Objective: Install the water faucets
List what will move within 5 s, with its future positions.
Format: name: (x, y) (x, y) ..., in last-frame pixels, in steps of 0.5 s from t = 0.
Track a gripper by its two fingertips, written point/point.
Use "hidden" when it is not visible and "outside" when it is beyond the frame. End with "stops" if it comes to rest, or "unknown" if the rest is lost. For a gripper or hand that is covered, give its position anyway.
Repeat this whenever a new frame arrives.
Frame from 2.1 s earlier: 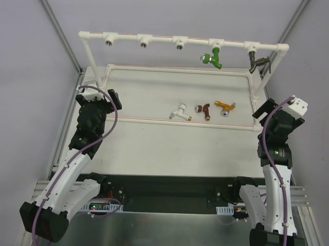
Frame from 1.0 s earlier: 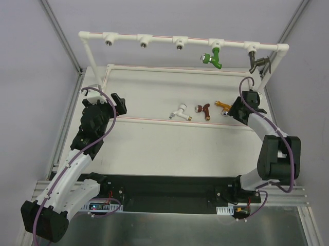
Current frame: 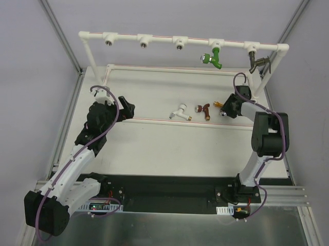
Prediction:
orange faucet: (224, 108) (205, 101) (188, 98) (176, 96) (169, 95) (165, 94) (159, 100) (161, 107) (166, 111) (166, 105) (167, 98)
robot's left gripper: (117, 107)/(134, 105) (146, 108)/(161, 109) (163, 108)/(179, 112) (163, 102)/(178, 105) (160, 98)/(174, 100) (164, 97)/(171, 99) (152, 102)/(159, 105) (158, 111)/(162, 117) (163, 115)/(165, 122) (151, 102)/(161, 112) (158, 96)/(169, 104)
robot's right gripper: (222, 110)/(227, 114) (204, 103)/(207, 107) (176, 99)/(179, 103) (171, 99)/(173, 104) (167, 97)/(170, 102) (165, 97)/(167, 101) (168, 93)/(178, 98) (162, 105)/(169, 98) (162, 106)/(163, 103) (162, 94)/(164, 93) (168, 86)/(171, 87)

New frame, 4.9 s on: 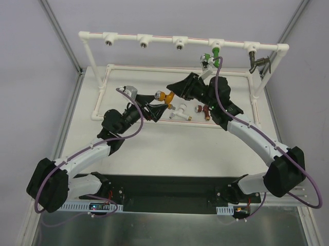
orange faucet: (167, 98) (167, 96) (167, 95) (167, 96) (164, 98) (160, 97) (140, 89) (129, 93) (128, 95) (127, 95) (125, 95)
robot's left gripper: (156, 95)/(167, 104) (168, 92)/(174, 98) (173, 95)/(177, 98) (174, 98)/(176, 99) (171, 101)/(173, 102) (162, 98)/(164, 100) (142, 91)/(144, 92) (130, 97)/(133, 97) (129, 100)/(133, 100) (128, 101)/(131, 102) (126, 100)/(129, 101)
robot's right gripper: (168, 86)/(171, 87) (169, 86)/(171, 87) (170, 84)/(172, 85) (171, 85)/(173, 86) (168, 89)/(171, 90) (166, 90)/(168, 91) (177, 79)/(189, 78) (226, 58)/(250, 50) (231, 59)/(249, 44) (233, 53)/(247, 39) (238, 49)/(245, 41)

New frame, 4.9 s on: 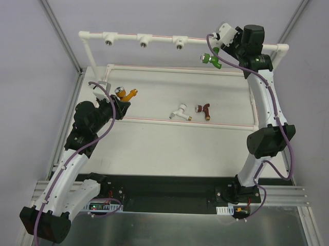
orange faucet: (125, 95) (123, 92) (103, 84) (101, 74) (100, 64) (100, 59) stops
white pipe frame with sockets: (182, 78) (182, 88) (186, 98) (185, 99) stops
robot's left gripper: (126, 100)/(129, 101) (124, 98)/(127, 98) (106, 89)/(109, 89) (102, 71)/(104, 70) (102, 66)/(104, 65) (104, 63)/(105, 61) stops
robot's right gripper: (238, 48)/(245, 40) (239, 63)/(246, 55) (245, 81)/(253, 74) (245, 84)/(252, 77) (244, 85)/(252, 78) (243, 86)/(251, 79) stops

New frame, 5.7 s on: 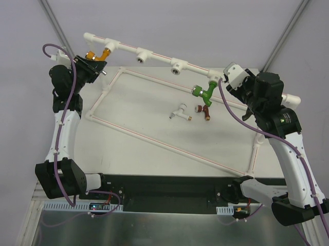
orange faucet: (99, 58) (99, 57) (100, 56) (102, 56) (104, 55) (107, 54) (109, 54) (109, 55) (110, 55) (110, 56) (108, 57)
robot's left gripper: (104, 63)/(105, 61) (104, 62)/(106, 61) (104, 62)/(106, 61) (104, 60)/(107, 61) (103, 59)/(107, 61) stops

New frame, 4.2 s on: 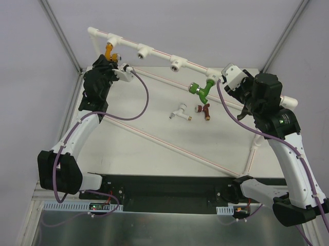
orange faucet: (111, 56) (110, 56) (103, 60) (95, 62) (93, 58) (95, 57) (98, 56) (99, 54) stops
robot's left gripper: (104, 57)/(106, 60) (104, 57)/(106, 60) (100, 60)/(104, 63) (96, 66)/(98, 66) (98, 62)/(99, 61) (101, 59)/(102, 57) (103, 60)/(104, 59) (104, 58)/(105, 56) stops

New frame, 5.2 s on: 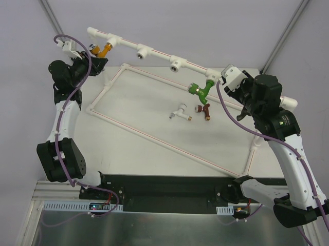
orange faucet: (101, 52) (102, 54) (102, 53) (102, 53) (102, 53) (103, 53) (104, 53) (106, 53) (109, 58) (114, 73) (120, 94)
robot's left gripper: (104, 57)/(107, 58) (105, 59)/(108, 60) (104, 58)/(107, 59) (104, 59)/(107, 59) (104, 58)/(107, 59) (102, 57)/(106, 59) (101, 55)/(104, 58) (100, 54)/(103, 58) (103, 56)/(109, 63) (107, 60)/(107, 60) (106, 80)/(118, 82)

